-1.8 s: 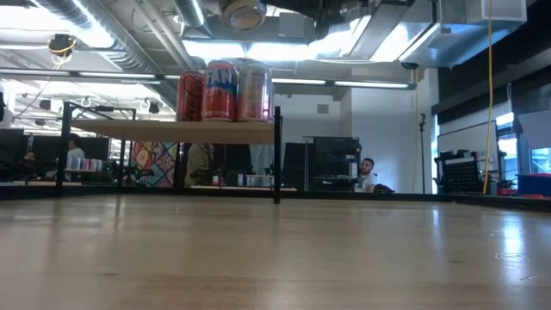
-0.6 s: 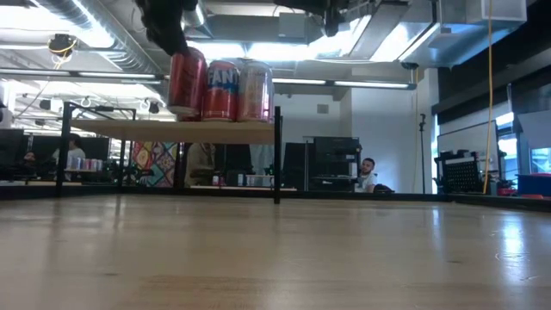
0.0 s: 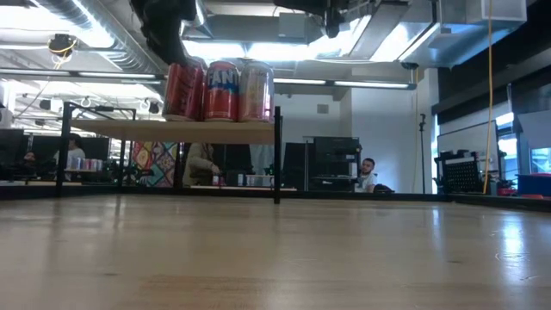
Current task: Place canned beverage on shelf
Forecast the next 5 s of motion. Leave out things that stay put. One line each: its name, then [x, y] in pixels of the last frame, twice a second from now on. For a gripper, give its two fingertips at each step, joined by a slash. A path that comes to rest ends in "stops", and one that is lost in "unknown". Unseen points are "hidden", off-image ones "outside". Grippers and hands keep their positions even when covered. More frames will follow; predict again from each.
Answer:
robot's left gripper: [182, 72]/[185, 65] [183, 72]/[187, 65] [185, 54]/[191, 47] [195, 6]/outside outside outside outside outside outside outside outside
robot's right gripper: [276, 2]/[276, 2] [276, 2]/[276, 2] [276, 1]/[276, 1] outside/[279, 15] outside/[305, 11] outside outside outside outside outside outside

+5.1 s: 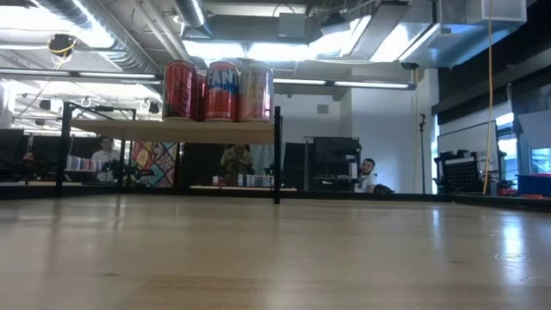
slim blue and silver can: hidden hidden [344, 56] [309, 102] [308, 138] [297, 142] [291, 145] [291, 145] [291, 145] [292, 144] [288, 137]
robot's left gripper: outside outside outside outside outside outside outside outside [263, 42]/outside [287, 98]/[301, 67] [290, 106]/[301, 91]
robot's right gripper: outside outside outside/[349, 23] [321, 55]/[309, 73] [320, 88]/[308, 102] [316, 87]/[298, 107] [319, 20]/[303, 55] outside outside outside outside

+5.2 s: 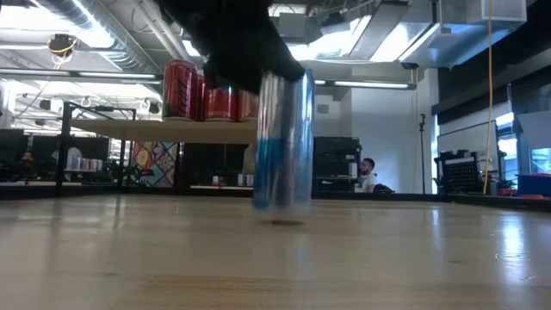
slim blue and silver can: [285, 132] [226, 39] [168, 36] [132, 39] [140, 60] [148, 78] [158, 92] stops
robot's left gripper: [286, 97]/[296, 81] [227, 15]/outside [169, 15]/outside [135, 17]/[146, 8] [134, 33]/[146, 30] [149, 59]/[161, 57] [160, 72]/[171, 69] [160, 78]/[174, 74] [155, 65]/[172, 57] [162, 25]/[174, 11] [178, 1]/outside
robot's right gripper: outside outside outside/[395, 1] outside/[388, 2] outside outside outside outside outside outside outside

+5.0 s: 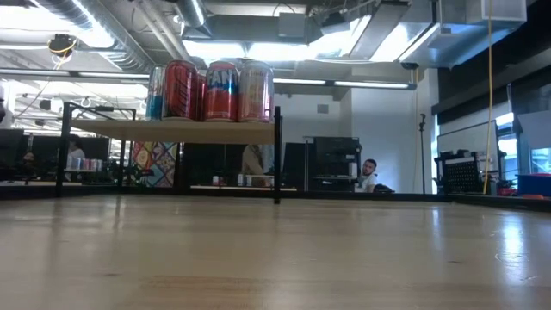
robot's left gripper: [178, 1]/outside outside outside outside outside outside outside outside outside outside outside

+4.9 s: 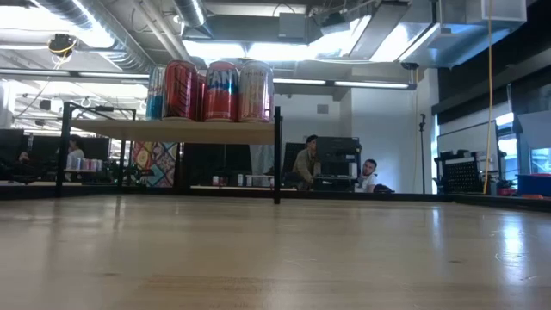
slim blue and silver can: hidden hidden [145, 0] [156, 1] [158, 1] [152, 6] [140, 20] [131, 50] [141, 70] [148, 81] [147, 84]
robot's left gripper: outside outside outside outside outside outside outside [130, 32]/[142, 26] [145, 51]/[156, 46] [151, 63]/[162, 57] [149, 71]/[161, 66]
robot's right gripper: outside outside outside outside outside outside outside [277, 40]/[277, 40] [284, 57]/[284, 57] stops

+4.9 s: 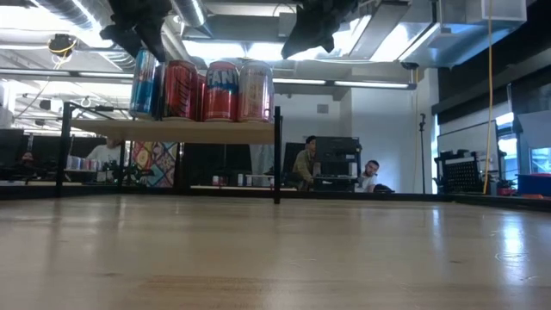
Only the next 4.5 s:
robot's left gripper: [150, 65]/[161, 60] [150, 72]/[164, 65] [152, 52]/[167, 40] outside outside outside outside [150, 34]/[149, 33] [137, 50]/[137, 49] [137, 50]/[136, 50]
robot's right gripper: [284, 57]/[284, 57] [284, 57]/[284, 57] [283, 56]/[283, 57] [277, 31]/[277, 31] outside [293, 1]/[293, 1] [350, 4]/[350, 4] [383, 19]/[383, 19] [395, 36]/[395, 36] [433, 43]/[433, 43]

